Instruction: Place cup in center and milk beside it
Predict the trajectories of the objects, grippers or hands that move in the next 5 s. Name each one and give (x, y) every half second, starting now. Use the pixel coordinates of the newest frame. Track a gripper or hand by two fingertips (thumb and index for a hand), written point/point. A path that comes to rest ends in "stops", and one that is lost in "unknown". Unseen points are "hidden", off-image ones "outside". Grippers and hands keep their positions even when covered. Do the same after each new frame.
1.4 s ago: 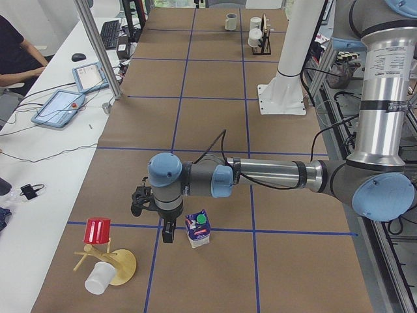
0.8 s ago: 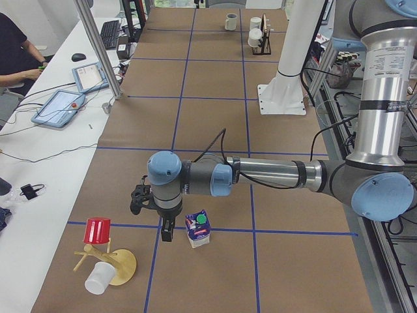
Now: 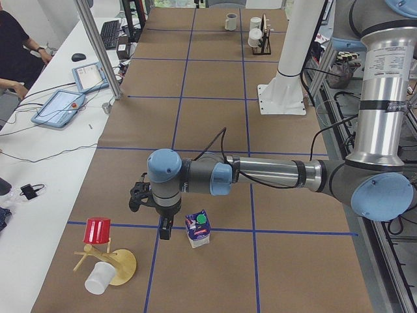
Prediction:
left gripper: (164, 239)/(167, 230) (164, 238)/(166, 229) (163, 237)/(166, 228) (162, 237)/(165, 228) (162, 238)/(165, 230) (164, 243)/(167, 235) stops
right gripper: (197, 8)/(197, 6) (197, 8)/(197, 6) (196, 7)/(196, 5) (196, 7)/(196, 5) (198, 8)/(198, 6) (209, 10)/(209, 8) (219, 11)/(219, 9) (227, 14)/(227, 12) stops
human hand on the left: (26, 90)/(22, 98) (47, 78)/(47, 82) (68, 66)/(73, 65) (79, 60)/(86, 57) (74, 58)/(80, 55) (58, 52)/(64, 51) (44, 49)/(49, 49) (42, 64)/(46, 67) (41, 69)/(45, 71) stops
human hand on the right: (46, 63)/(51, 62) (69, 50)/(77, 47) (93, 37)/(102, 33) (105, 31)/(115, 26) (95, 34)/(104, 30) (69, 40)/(75, 41) (45, 46)/(49, 51) outside outside outside outside

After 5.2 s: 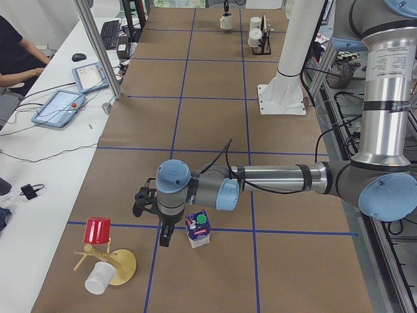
white mug: (226, 22) (206, 30) (186, 38) (176, 56) (178, 79) (182, 87) stops
left gripper: (164, 246)/(167, 237) (164, 245)/(168, 236) (165, 244)/(168, 235) (166, 245)/(169, 236) (167, 247)/(170, 238) (167, 249)/(170, 239) (167, 249)/(170, 240) (166, 247)/(168, 238) (175, 243)/(177, 233) (184, 238)/(186, 229) (193, 237)/(194, 227)
right gripper: (226, 15)/(226, 13) (206, 23)/(206, 21) (186, 30)/(186, 28) (176, 49)/(176, 46) (179, 72)/(179, 69) (183, 80)/(183, 77) (183, 81)/(183, 78) (180, 80)/(181, 76) (180, 68)/(181, 65) (180, 55)/(181, 53) (181, 48)/(182, 45)

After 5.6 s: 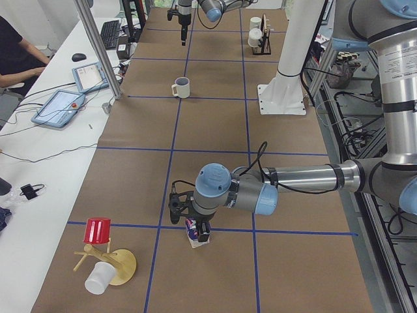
blue and white milk carton: (198, 229) (198, 229) (198, 229) (198, 229) (198, 229) (198, 229) (196, 227) (192, 223) (174, 193) (156, 163) (153, 137)
left gripper: (203, 241)/(201, 230) (203, 239)/(199, 229) (203, 238)/(198, 228) (203, 236)/(198, 226) (203, 235)/(198, 226) (203, 233)/(198, 225) (200, 229)/(196, 221) (195, 223)/(194, 215) (175, 190)/(174, 183) (154, 157)/(155, 150) (150, 129)/(151, 122)

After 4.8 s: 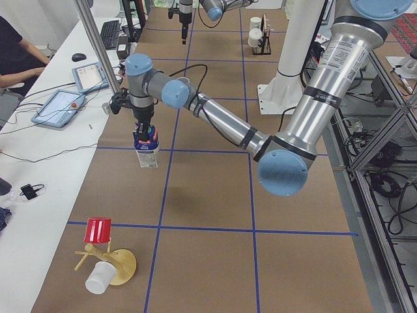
blue and white milk carton: (147, 147) (161, 125) (174, 103) (182, 91) stops
left gripper: (143, 139)/(145, 132) (158, 117)/(159, 111) (173, 94)/(174, 89) (180, 83)/(181, 78) (180, 83)/(181, 77) (180, 82)/(181, 77) (178, 95)/(179, 88) (172, 126)/(175, 120) (167, 157)/(171, 151) (165, 188)/(168, 180) (168, 216)/(170, 208)
right gripper: (184, 44)/(184, 41) (185, 43)/(185, 41) (185, 43)/(186, 40) (186, 42)/(186, 40) (186, 42)/(186, 40) (186, 42)/(186, 40) (187, 39)/(187, 37) (189, 32)/(190, 29) (192, 24)/(192, 22) (194, 19)/(194, 16) outside

